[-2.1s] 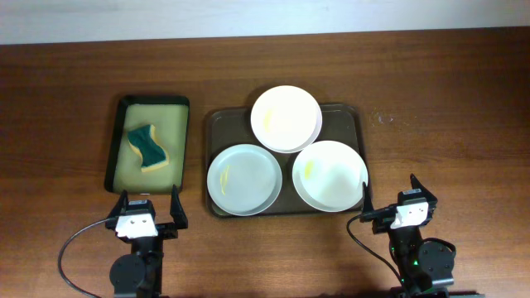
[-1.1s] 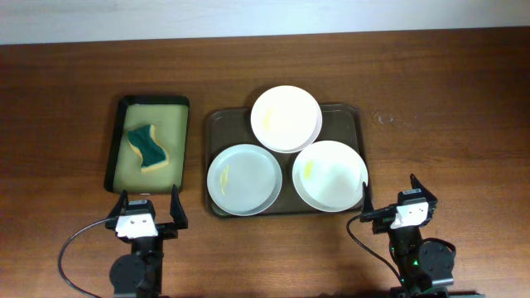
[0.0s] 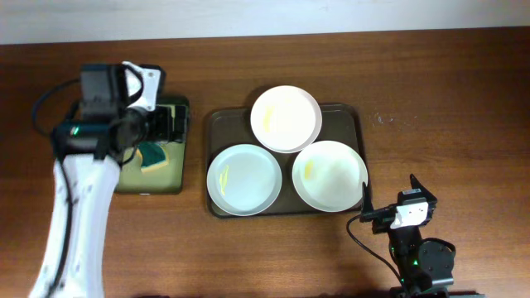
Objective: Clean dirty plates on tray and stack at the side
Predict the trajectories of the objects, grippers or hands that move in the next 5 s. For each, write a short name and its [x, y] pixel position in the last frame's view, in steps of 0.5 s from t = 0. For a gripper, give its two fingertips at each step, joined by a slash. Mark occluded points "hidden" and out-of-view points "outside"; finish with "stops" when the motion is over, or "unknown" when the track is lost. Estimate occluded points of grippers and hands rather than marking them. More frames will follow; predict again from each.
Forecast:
green and yellow sponge: [148, 148] [148, 148] [151, 152] [152, 149] [149, 145] [144, 140] [131, 104] [138, 117] [179, 145] [229, 176] [244, 187]
robot's left gripper: [143, 114]/[187, 117] [125, 152]/[157, 130] [157, 162]/[161, 160] [131, 143]/[156, 130] [136, 156]/[168, 139] [151, 147]/[151, 147] [135, 108]/[135, 108] [140, 125]/[140, 125] [145, 122]/[145, 122] [259, 185]/[260, 185] [227, 176]/[246, 174]

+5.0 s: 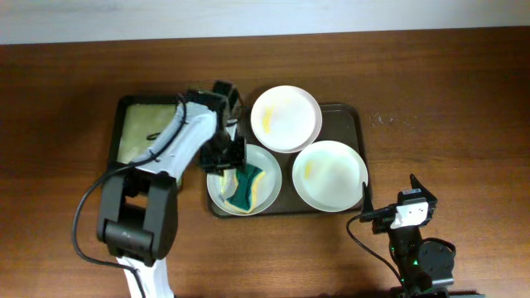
green and yellow sponge: [244, 187] [244, 187] [244, 187] [244, 187] [244, 187] [244, 187] [245, 188] [247, 189] [235, 185] [214, 163] [179, 151]
pale blue plate: [244, 180] [244, 180] [244, 180] [244, 180] [244, 180] [244, 180] [245, 180] [246, 180] [245, 179] [243, 178] [257, 152]
robot's left gripper: [227, 176]/[246, 174] [210, 163]/[247, 163] [179, 144]/[217, 137] [179, 144]/[217, 137] [179, 144]/[217, 137] [182, 144]/[220, 138] [215, 165]/[237, 165] [243, 188]/[256, 189] [239, 186]/[239, 186] [201, 161]/[201, 161] [169, 146]/[169, 146]
robot's right gripper: [365, 184]/[409, 176] [365, 181]/[409, 173] [373, 185]/[424, 157] [280, 158]/[313, 155] [271, 174]/[284, 172] [276, 184]/[286, 184] [279, 184]/[279, 184] [282, 182]/[282, 182] [281, 182]/[281, 182] [278, 183]/[278, 183] [291, 136]/[291, 136]

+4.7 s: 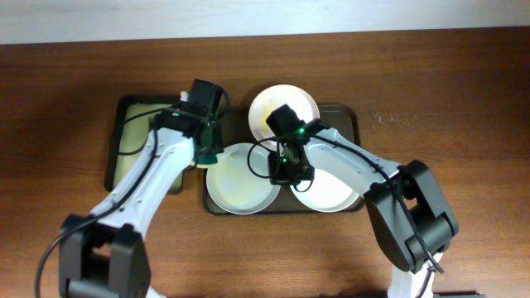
green and yellow sponge: [209, 151] [160, 151] [158, 150] [156, 150] [156, 150] [156, 150] [156, 150] [183, 146] [222, 154] [238, 161] [242, 161]
pale blue plate: [243, 178] [267, 134] [258, 136] [261, 138] [312, 134] [362, 131] [402, 128] stops
pale pink plate: [283, 118] [283, 118] [283, 118] [283, 118] [283, 118] [283, 118] [280, 120] [257, 145] [252, 159] [252, 159] [248, 160]
robot's left gripper: [200, 145]/[200, 145] [156, 147]/[156, 147] [151, 146]/[151, 146] [151, 147]/[151, 147] [151, 147]/[151, 147] [151, 146]/[151, 146] [151, 146]/[151, 146] [178, 142]/[178, 142] [225, 150]/[225, 150] [239, 157]/[239, 157] [242, 154]/[242, 154]
robot's right gripper: [280, 182]/[280, 182] [293, 109]/[294, 109] [247, 104]/[247, 104] [300, 100]/[300, 100] [445, 124]/[446, 124] [353, 104]/[372, 108] [313, 120]/[321, 120] [278, 150]/[278, 150] [284, 157]/[285, 157] [286, 148]/[287, 148] [279, 152]/[279, 152]

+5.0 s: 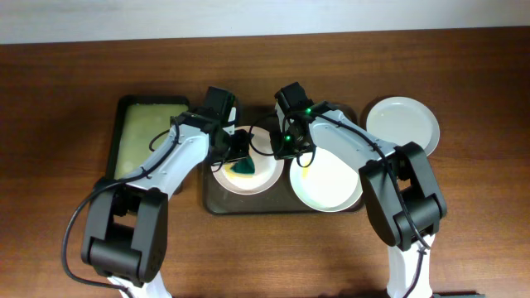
green and yellow sponge: [242, 161] [225, 162] [226, 164] [226, 160] [199, 139] [165, 143] [144, 145] stops
pale pink plate: [248, 160] [241, 160] [240, 161] [243, 162] [247, 160] [256, 130] [271, 103] [347, 96] [404, 117] [402, 127] [402, 127]
robot's left gripper: [242, 154]/[242, 154] [222, 159]/[222, 159] [208, 136]/[208, 136] [230, 163]/[230, 163] [191, 132]/[191, 132] [137, 138]/[137, 138] stops
robot's right gripper: [279, 152]/[279, 152] [274, 155]/[274, 155] [274, 156]/[275, 156] [275, 155]/[275, 155] [279, 148]/[279, 148] [259, 105]/[260, 104] [255, 103]/[256, 103] [412, 85]/[412, 85] [435, 137]/[435, 137] [377, 129]/[396, 138] [333, 164]/[352, 159]

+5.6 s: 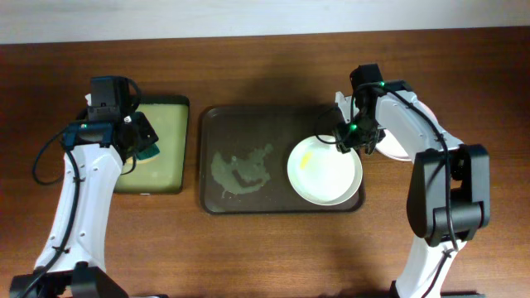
green and yellow sponge: [144, 145] [144, 145] [144, 145] [192, 143] [235, 165] [222, 165] [182, 155] [150, 147] stops
greenish white plate: [325, 170] [309, 175] [301, 176] [262, 167] [254, 169] [256, 157] [262, 139] [268, 125] [269, 133] [271, 140] [302, 138]
robot's left gripper: [135, 140]/[135, 140] [136, 140]/[136, 140] [136, 140]/[136, 140] [201, 144]/[201, 144] [246, 166]/[246, 166] [210, 156]/[210, 156] [155, 131]/[155, 131] [144, 144]/[144, 144] [142, 156]/[165, 145] [106, 138]/[145, 120] [105, 139]/[145, 120]
robot's right gripper: [338, 149]/[356, 143] [328, 165]/[340, 164] [327, 182]/[343, 184] [286, 161]/[286, 161] [284, 158]/[284, 158] [278, 159]/[278, 159] [295, 145]/[296, 145] [276, 101]/[276, 100] [281, 95]/[281, 95] [271, 101]/[271, 101] [304, 111]/[304, 111]

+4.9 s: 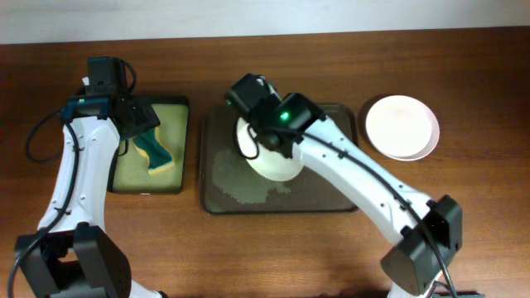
greenish white plate: [272, 147] [422, 103] [409, 118] [402, 127] stops
robot's left gripper: [105, 138]/[145, 120] [106, 139]/[145, 120] [106, 139]/[145, 120] [106, 139]/[145, 120] [106, 139]/[145, 120] [105, 139]/[145, 120] [105, 139]/[145, 120] [105, 139]/[145, 120] [105, 139]/[145, 120] [110, 165]/[151, 146] [136, 181]/[182, 185]
robot's right gripper: [293, 114]/[293, 114] [458, 119]/[459, 120] [424, 133]/[434, 142] [413, 169]/[453, 184] [412, 164]/[450, 180] [349, 180]/[390, 166] [359, 183]/[401, 174] [364, 183]/[407, 177] stops

